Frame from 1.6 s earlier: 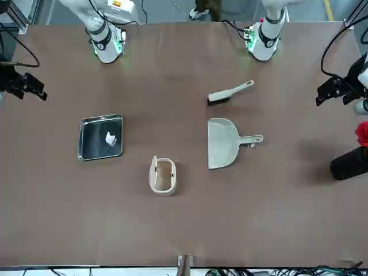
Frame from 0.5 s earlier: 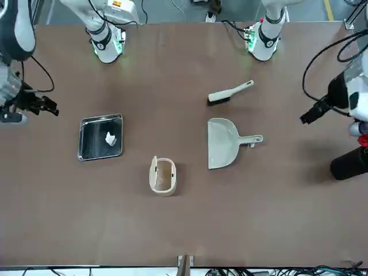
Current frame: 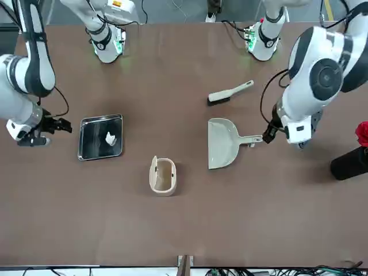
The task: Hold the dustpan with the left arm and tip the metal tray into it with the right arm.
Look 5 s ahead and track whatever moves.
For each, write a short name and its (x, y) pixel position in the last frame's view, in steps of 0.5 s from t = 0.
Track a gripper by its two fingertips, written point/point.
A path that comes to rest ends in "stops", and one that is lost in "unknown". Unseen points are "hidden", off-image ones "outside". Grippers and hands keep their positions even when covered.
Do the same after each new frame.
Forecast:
metal tray: (101, 137) (101, 137) (101, 137) (101, 137) (101, 137) (101, 137) (102, 135) (99, 131) (97, 123) (99, 113) (107, 104)
crumpled white paper: (110, 139) (110, 139) (110, 139) (110, 139) (110, 139) (111, 138) (112, 137) (111, 133) (111, 126) (114, 115) (123, 108)
pale green dustpan: (225, 143) (225, 143) (225, 143) (225, 143) (225, 143) (225, 143) (225, 143) (225, 143) (225, 144) (223, 147) (208, 139)
left gripper: (71, 132)/(53, 133) (75, 134)/(61, 137) (80, 137)/(69, 140) (85, 140)/(76, 144) (84, 140)/(79, 144) (83, 140)/(81, 143) (82, 137)/(81, 140) (78, 134)/(77, 137) (76, 128)/(74, 131) (75, 118)/(74, 122) (82, 108)/(81, 111)
right gripper: (264, 139)/(268, 143) (261, 139)/(264, 145) (258, 139)/(260, 146) (255, 140)/(256, 148) (253, 142)/(254, 151) (254, 142)/(254, 152) (255, 141)/(256, 153) (255, 141)/(255, 152) (254, 142)/(254, 151) (252, 143)/(252, 152) (236, 137)/(236, 146)

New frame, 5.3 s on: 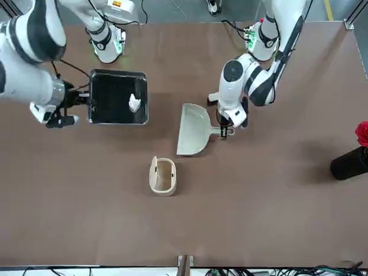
metal tray: (118, 97) (137, 92) (146, 98) (154, 104) (156, 117) (154, 121) (157, 119) (153, 120) (143, 117) (132, 112) (115, 113)
crumpled white paper: (135, 103) (158, 106) (166, 112) (173, 118) (174, 123) (169, 120) (180, 121) (186, 121) (197, 125) (211, 131) (221, 140)
pale green dustpan: (196, 130) (185, 132) (181, 130) (178, 127) (176, 125) (176, 124) (176, 124) (179, 125) (190, 128) (204, 133) (215, 142)
left gripper: (93, 99)/(92, 103) (114, 88)/(113, 91) (128, 87)/(126, 90) (142, 87)/(140, 90) (144, 99)/(142, 102) (139, 100)/(138, 102) (140, 97)/(138, 100) (136, 99)/(134, 102) (126, 99)/(125, 101) (115, 97)/(114, 100) (93, 103)/(91, 106)
right gripper: (224, 129)/(224, 138) (214, 128)/(214, 138) (210, 126)/(210, 135) (206, 124)/(206, 132) (205, 121)/(205, 130) (205, 121)/(205, 129) (205, 121)/(205, 129) (207, 120)/(207, 129) (219, 125)/(219, 134) (233, 131)/(234, 141) (246, 140)/(247, 151)

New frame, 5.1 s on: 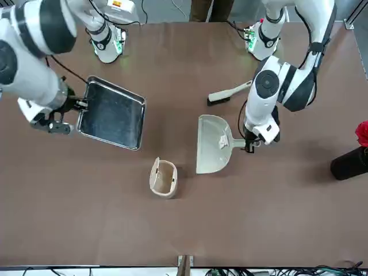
metal tray: (112, 113) (93, 124) (94, 129) (97, 133) (99, 136) (101, 137) stops
crumpled white paper: (223, 142) (229, 163) (216, 175) (214, 185) (204, 181) (196, 177) (191, 179) (188, 179) (185, 179) (181, 178) (180, 177)
pale green dustpan: (217, 144) (221, 168) (208, 183) (207, 196) (197, 194) (189, 192) (185, 195) (182, 194) (180, 194) (178, 193) (176, 192)
left gripper: (87, 105)/(86, 108) (67, 120)/(66, 123) (73, 128)/(72, 131) (78, 136)/(76, 139) (81, 137)/(79, 140) (81, 138)/(79, 141) (81, 138)/(77, 142) (72, 139)/(63, 143) (57, 137)/(40, 141) (52, 123)/(29, 128) (50, 109)/(25, 114)
right gripper: (249, 142)/(250, 153) (260, 160)/(261, 171) (244, 170)/(246, 179) (243, 177)/(243, 187) (229, 175)/(231, 184) (220, 173)/(223, 181) (214, 174)/(217, 182) (211, 173)/(213, 182) (208, 172)/(210, 181) (206, 171)/(208, 180) (203, 171)/(205, 179)

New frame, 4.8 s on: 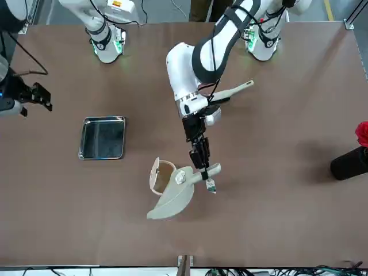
crumpled white paper: (180, 177) (179, 177) (179, 176) (178, 176) (178, 178) (178, 179) (175, 178) (172, 177) (171, 176) (171, 174) (170, 172)
pale green dustpan: (177, 193) (176, 192) (175, 191) (174, 191) (175, 192) (175, 193) (173, 192) (170, 190) (169, 189) stops
left gripper: (51, 110)/(26, 116) (49, 106)/(23, 110) (46, 102)/(20, 103) (44, 98)/(18, 98) stops
right gripper: (204, 171)/(205, 179) (202, 170)/(204, 179) (200, 170)/(202, 179) (199, 170)/(201, 178) (199, 170)/(201, 179) (200, 171)/(202, 180) (197, 169)/(199, 178) (195, 168)/(196, 176) (193, 167)/(195, 176) (191, 166)/(193, 175) (190, 165)/(191, 174)

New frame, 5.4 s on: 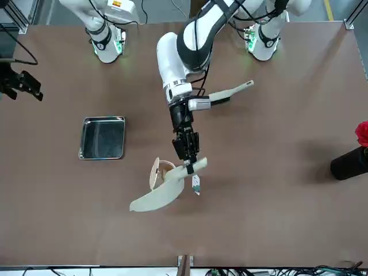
pale green dustpan: (165, 189) (177, 190) (203, 175) (223, 152) (227, 126) (227, 134) (225, 135) (225, 133) stops
right gripper: (189, 165)/(190, 174) (208, 167)/(210, 176) (238, 154)/(240, 163) (255, 135)/(256, 143) (259, 121)/(259, 130) (259, 129)/(259, 139) (255, 129)/(255, 138) (254, 129)/(254, 138) (252, 129)/(252, 137) (259, 131)/(259, 141) (267, 134)/(267, 145)

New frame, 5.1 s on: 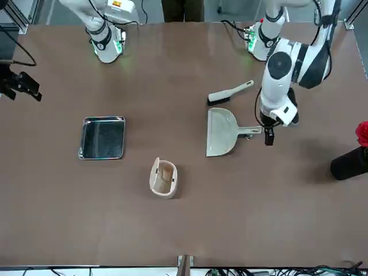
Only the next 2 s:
right gripper: (269, 135)/(269, 145) (279, 137)/(279, 143) (279, 132)/(282, 136) (289, 113)/(307, 114) (294, 102)/(322, 101)

